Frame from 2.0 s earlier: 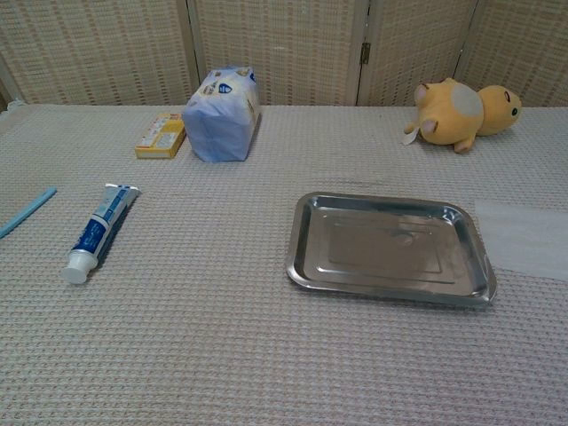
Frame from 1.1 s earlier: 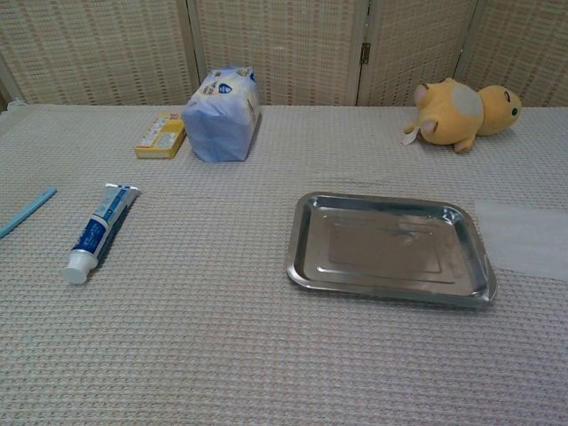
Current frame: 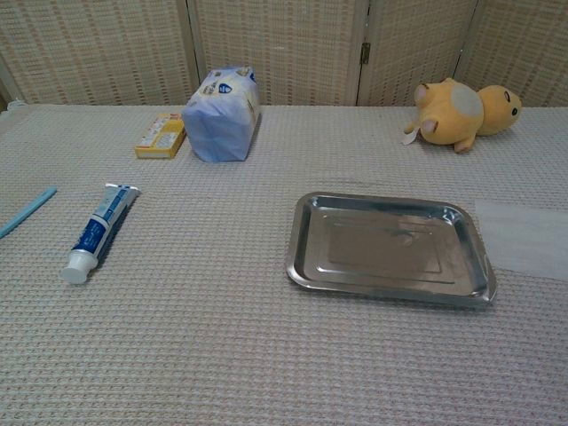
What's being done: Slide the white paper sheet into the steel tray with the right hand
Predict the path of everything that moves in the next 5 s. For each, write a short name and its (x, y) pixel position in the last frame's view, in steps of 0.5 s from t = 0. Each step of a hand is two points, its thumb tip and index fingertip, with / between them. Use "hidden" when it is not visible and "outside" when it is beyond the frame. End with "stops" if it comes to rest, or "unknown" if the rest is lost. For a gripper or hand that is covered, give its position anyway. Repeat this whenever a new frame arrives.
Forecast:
white paper sheet: (560, 241) (560, 241) (559, 238) (559, 234) (556, 237) (559, 244) (558, 236) (546, 194) (471, 176) (399, 193) (380, 222)
right robot hand: outside outside outside outside outside outside outside outside (457, 154)/(455, 144) (426, 189)/(423, 181) (404, 234)/(400, 228)

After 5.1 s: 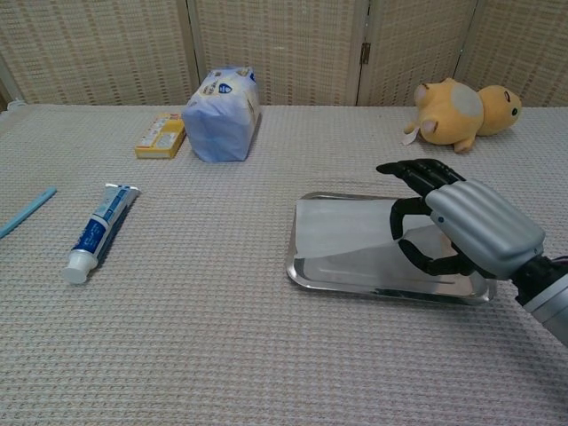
white paper sheet: (377, 227) (374, 234) (381, 238) (373, 237) (373, 238) (381, 244) (387, 245) (390, 243) (389, 241) (389, 241) (381, 251)
right robot hand: (401, 242)/(397, 237) (399, 254)/(394, 249) (407, 254)/(404, 249) (395, 264)/(388, 243) (397, 267)/(374, 190) (409, 279)/(381, 211) (419, 278)/(387, 213) (426, 269)/(391, 201) (422, 262)/(383, 197) (422, 270)/(383, 209) (407, 288)/(365, 232)

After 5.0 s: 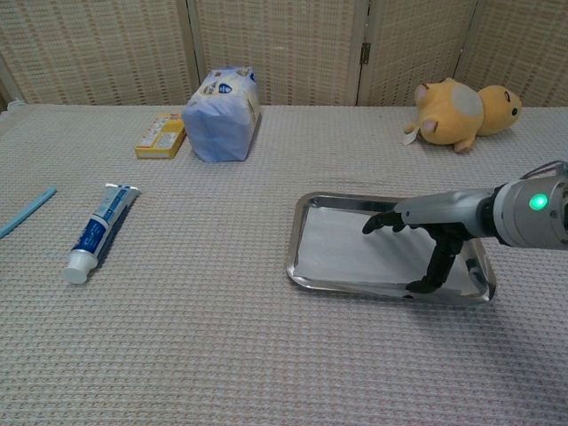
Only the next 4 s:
right robot hand: (407, 288)/(365, 232) (413, 283)/(367, 223) (440, 277)/(380, 207) (481, 286)/(405, 208) (532, 341)/(444, 273) (538, 358)/(449, 291) (532, 349)/(447, 282) (514, 262)/(446, 182) outside

